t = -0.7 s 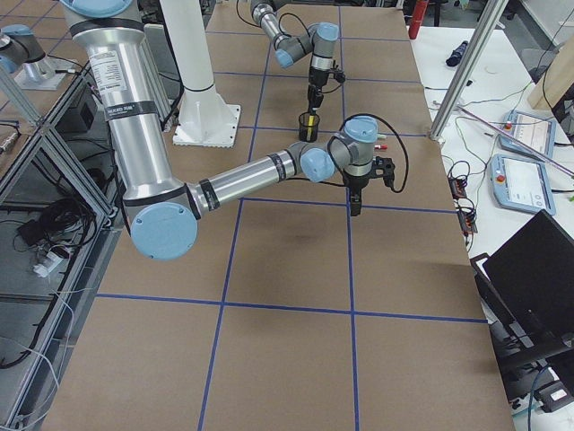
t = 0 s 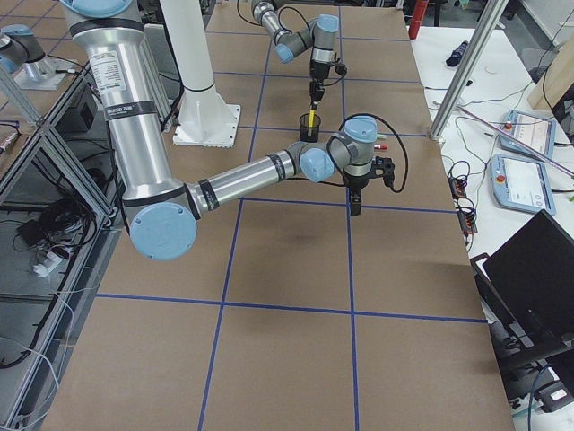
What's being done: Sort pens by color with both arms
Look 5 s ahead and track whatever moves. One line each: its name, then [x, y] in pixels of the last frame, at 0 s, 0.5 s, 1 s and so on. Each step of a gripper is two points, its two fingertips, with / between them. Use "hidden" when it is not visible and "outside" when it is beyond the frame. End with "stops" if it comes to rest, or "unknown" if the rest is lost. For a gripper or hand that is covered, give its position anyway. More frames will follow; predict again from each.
yellow marker pen: [311, 121] [329, 98] [349, 80] [368, 77] [377, 92] [374, 102] [370, 112] [368, 119] stops
robot's left gripper: [312, 111]/[313, 112] [321, 90]/[322, 91] [346, 65]/[347, 65] [364, 68]/[365, 68] [371, 86]/[373, 87] [373, 96]/[375, 97] [369, 101]/[370, 102] [365, 103]/[367, 105] [364, 97]/[368, 103] [365, 67]/[366, 76] [357, 31]/[353, 40]
robot's right gripper: [352, 193]/[353, 215] [352, 193]/[354, 215] [353, 192]/[354, 215] [354, 194]/[356, 216] [354, 194]/[356, 216] [354, 195]/[356, 217] [354, 195]/[356, 217] [354, 195]/[356, 217] [355, 192]/[357, 214] [364, 182]/[366, 205] [359, 196]/[361, 220]

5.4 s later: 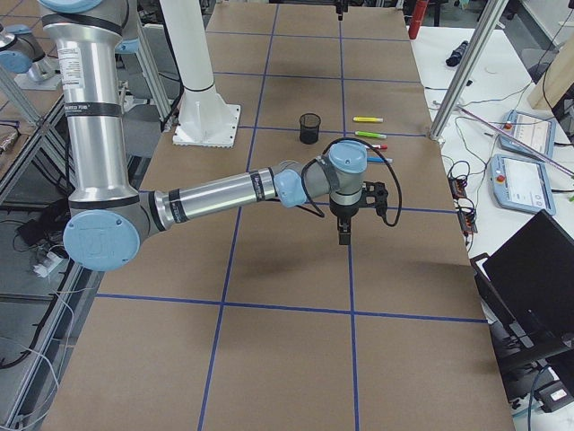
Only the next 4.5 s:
robot's left gripper: [347, 13]/[342, 21] [343, 5]/[339, 13] [341, 4]/[338, 11] [341, 3]/[336, 10] stops
robot's right gripper: [343, 214]/[344, 241] [338, 223]/[338, 250] [336, 226]/[336, 253] [334, 227]/[335, 254] [334, 227]/[335, 254] [334, 228]/[335, 255] [331, 232]/[332, 259] stops

